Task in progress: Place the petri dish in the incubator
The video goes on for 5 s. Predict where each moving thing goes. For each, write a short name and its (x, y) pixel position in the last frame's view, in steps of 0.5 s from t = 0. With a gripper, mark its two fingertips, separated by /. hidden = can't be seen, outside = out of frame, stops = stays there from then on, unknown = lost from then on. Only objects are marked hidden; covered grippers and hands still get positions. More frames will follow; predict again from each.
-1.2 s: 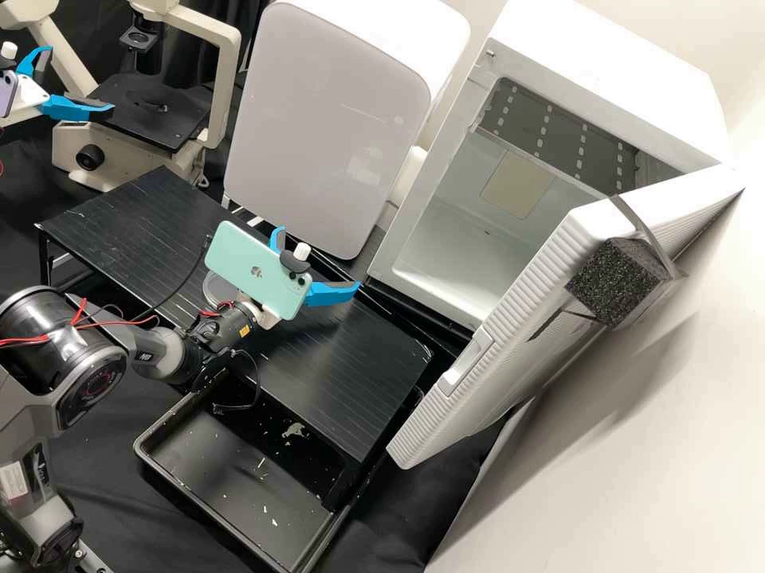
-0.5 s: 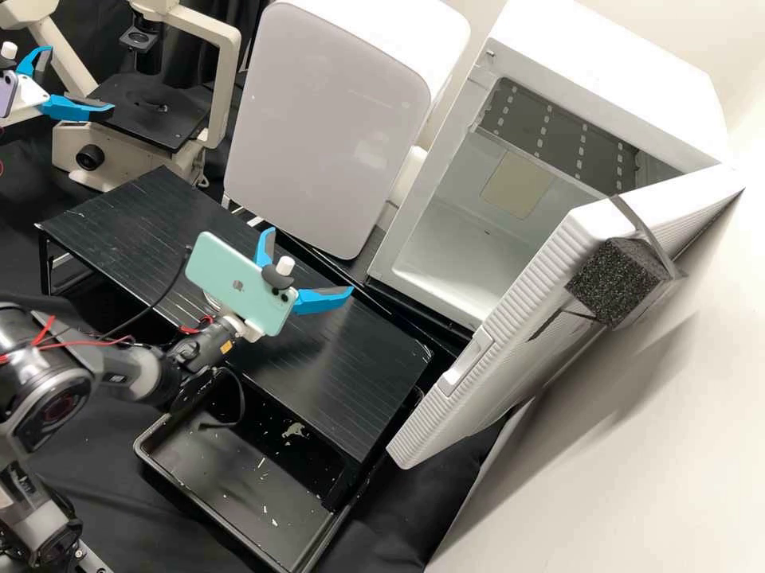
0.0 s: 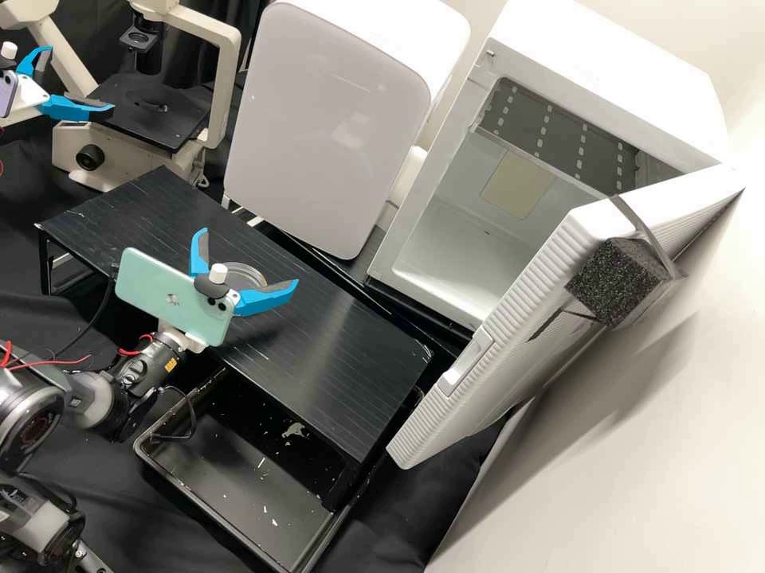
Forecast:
clear petri dish: (235, 288) (235, 288) (239, 288) (247, 289) (252, 290) (260, 293) (313, 303) (406, 298) (454, 282) (469, 284) (469, 284)
right gripper: (206, 228)/(298, 281) (205, 249)/(294, 300) (207, 254)/(296, 304) (217, 255)/(299, 302) (226, 256)/(297, 298) (237, 260)/(303, 302) (293, 267)/(355, 317) (391, 260)/(445, 320) (440, 246)/(491, 303) (454, 250)/(505, 304) (449, 250)/(501, 308)

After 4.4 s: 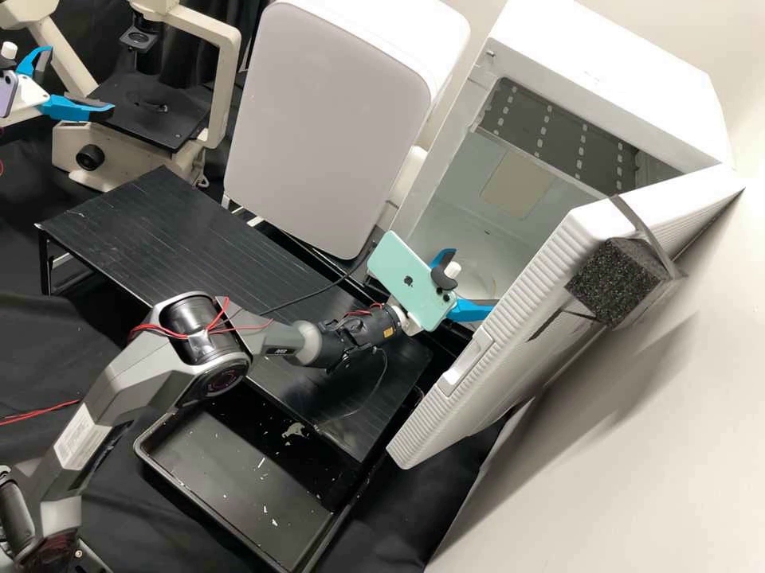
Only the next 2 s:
right gripper: (455, 249)/(506, 303) (450, 250)/(502, 307) (445, 250)/(498, 310) (440, 251)/(494, 314) (410, 261)/(473, 339)

